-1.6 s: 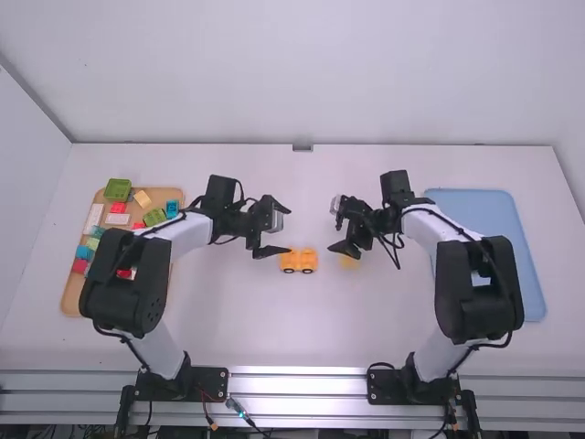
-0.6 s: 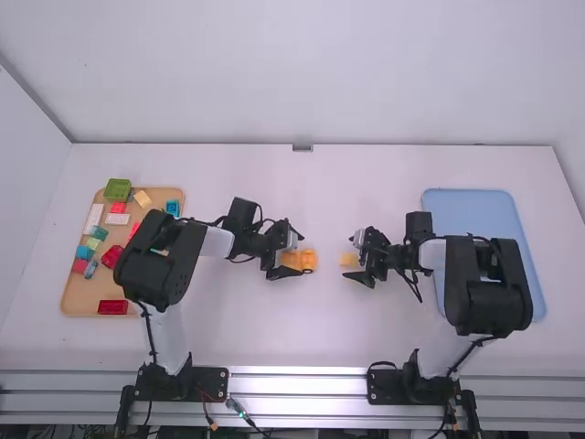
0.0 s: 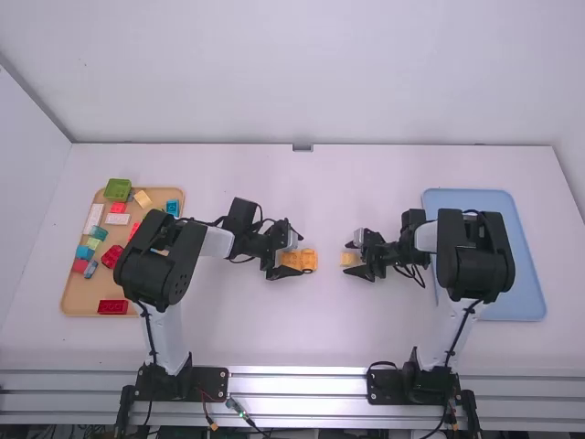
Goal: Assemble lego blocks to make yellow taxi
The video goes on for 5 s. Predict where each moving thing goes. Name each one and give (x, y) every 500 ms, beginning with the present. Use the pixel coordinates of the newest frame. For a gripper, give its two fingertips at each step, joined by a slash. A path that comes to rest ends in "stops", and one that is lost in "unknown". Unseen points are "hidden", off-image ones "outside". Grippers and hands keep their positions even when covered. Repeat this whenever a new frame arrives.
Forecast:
light yellow lego brick: (349, 260) (349, 259) (349, 259) (349, 258) (343, 256) (334, 250) (324, 244) (311, 247) (311, 252) stops
robot's left gripper: (303, 239)/(302, 273) (303, 237)/(303, 271) (303, 237)/(303, 270) (303, 238)/(303, 271) (302, 244)/(301, 276) (301, 247)/(300, 275) stops
robot's right gripper: (344, 271)/(346, 247) (345, 269)/(346, 252) (345, 265)/(346, 251) (345, 265)/(346, 255) (342, 261)/(343, 252) (332, 256)/(331, 246) (323, 252)/(321, 242) (309, 253)/(309, 242) (309, 258)/(309, 248) (305, 259)/(305, 248) (305, 262)/(305, 252)

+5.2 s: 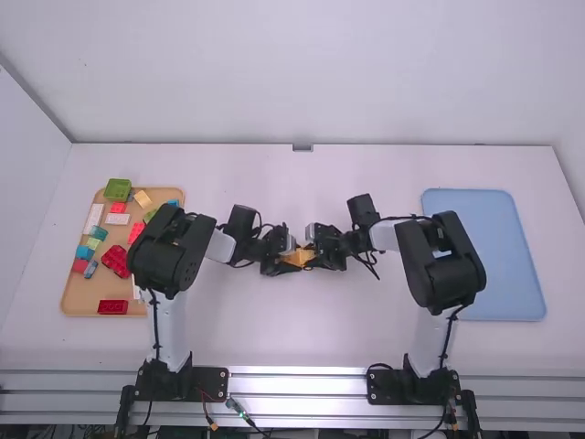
robot's right gripper: (305, 263)/(305, 250) (305, 260)/(305, 252) (305, 257)/(305, 249) (304, 261)/(305, 240) (305, 242)/(305, 240) (303, 249)/(303, 249) (306, 253)/(306, 253) (303, 254)/(303, 254) (302, 253)/(302, 253) (302, 253)/(302, 253) (300, 245)/(303, 220)

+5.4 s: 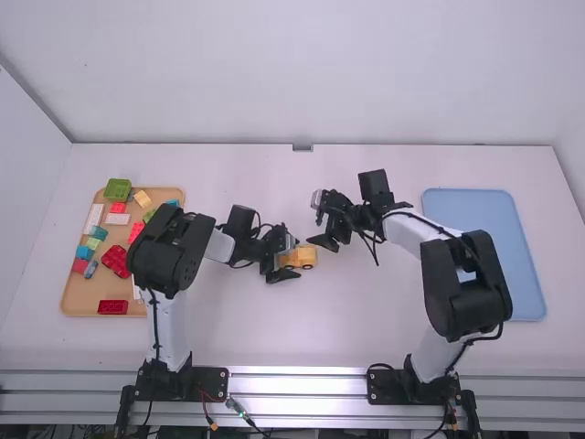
light yellow lego brick: (143, 198) (143, 198) (143, 198) hidden (143, 198) (143, 198) (144, 200) (145, 202) (145, 203) (146, 202) (176, 193)
robot's left gripper: (299, 243)/(300, 275) (274, 226)/(280, 258) (218, 183)/(243, 208) (171, 149)/(209, 161) (124, 156)/(163, 148) (117, 195)/(149, 178) (126, 197)/(154, 180) (136, 205)/(157, 192) (139, 204)/(147, 199) (138, 205)/(147, 201) (164, 189)/(174, 186)
robot's right gripper: (307, 240)/(314, 207) (308, 234)/(317, 201) (307, 231)/(318, 199) (309, 230)/(320, 198) (309, 225)/(322, 194) stops

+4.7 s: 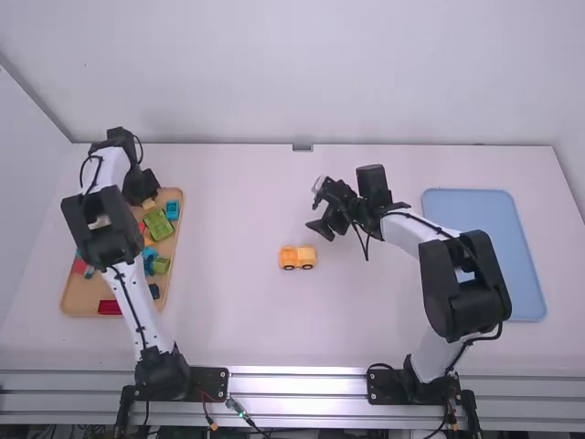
light yellow lego brick: (146, 201) (196, 187) (225, 222) (255, 257) (259, 262) (257, 257) stops
robot's left gripper: (142, 203)/(151, 199) (187, 186)/(197, 185) (230, 221)/(237, 228) (254, 253)/(253, 263) (258, 259)/(257, 269) (256, 253)/(256, 263) (257, 252)/(257, 262) (259, 237)/(258, 270) (260, 232)/(258, 265) (258, 228)/(258, 262) (263, 243)/(261, 274)

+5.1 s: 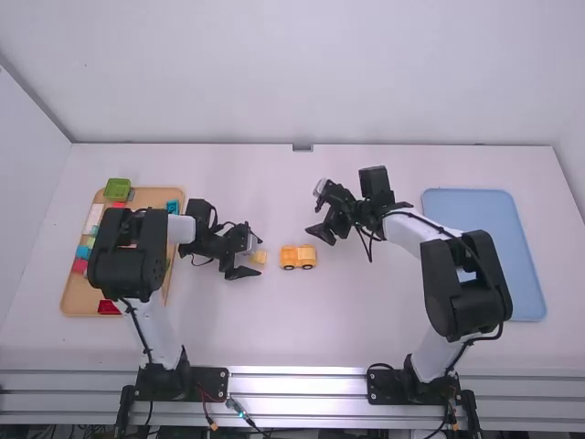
light yellow lego brick: (258, 257) (258, 257) (258, 256) (260, 252) (265, 243) (271, 237) (280, 241) (284, 245) (285, 248) (287, 250) (288, 252)
robot's left gripper: (262, 243)/(260, 273) (263, 244)/(262, 273) (263, 249)/(262, 264) (263, 251)/(262, 260) (262, 238)/(263, 248) (276, 231)/(277, 241) (289, 239)/(289, 249) (290, 241)/(290, 251) (290, 243)/(291, 253) (294, 248)/(295, 257) (293, 248)/(294, 257)
robot's right gripper: (307, 230)/(320, 200) (307, 230)/(320, 200) (307, 230)/(320, 200) (307, 230)/(320, 201) (309, 243)/(319, 213) (309, 259)/(311, 224) (301, 267)/(305, 234) (300, 269)/(301, 238) (296, 269)/(299, 238) (298, 265)/(299, 245) (298, 264)/(299, 246)

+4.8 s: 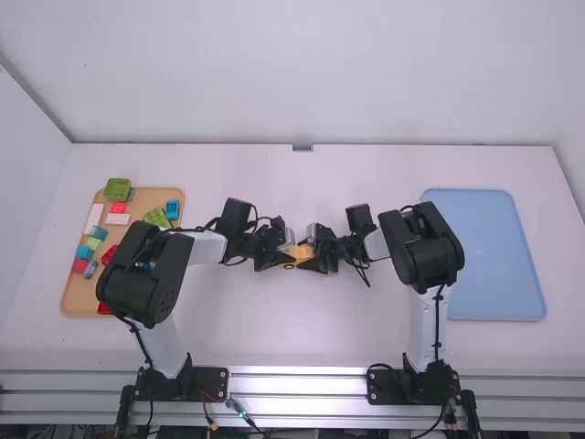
robot's left gripper: (293, 248)/(294, 258) (293, 248)/(293, 258) (293, 242)/(294, 268) (292, 230)/(295, 263) (292, 242)/(292, 242) (294, 250)/(294, 250) (297, 251)/(297, 251) (294, 243)/(295, 258) (272, 194)/(275, 224) (240, 186)/(252, 209) (196, 197)/(222, 206)
robot's right gripper: (298, 264)/(299, 246) (298, 265)/(299, 247) (299, 265)/(300, 247) (300, 264)/(300, 246) (301, 264)/(302, 246) (301, 263)/(302, 245) (301, 263)/(302, 245) (301, 258)/(303, 240) (301, 262)/(303, 235) (305, 266)/(310, 237) (318, 250)/(327, 217)

